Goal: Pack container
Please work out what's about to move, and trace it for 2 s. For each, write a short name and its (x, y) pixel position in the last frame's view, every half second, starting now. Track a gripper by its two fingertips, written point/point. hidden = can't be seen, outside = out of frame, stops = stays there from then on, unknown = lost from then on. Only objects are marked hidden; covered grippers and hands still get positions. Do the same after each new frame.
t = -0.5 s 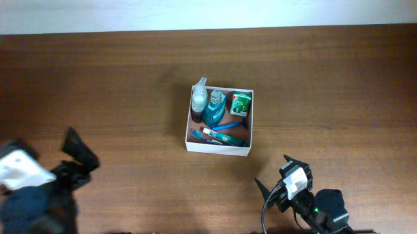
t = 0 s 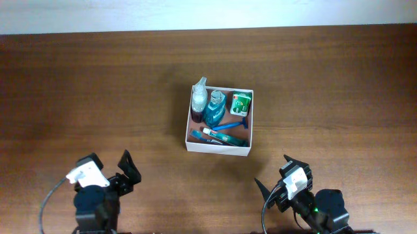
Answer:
robot's left gripper: (98, 168)/(127, 154) (108, 175)/(134, 161) stops

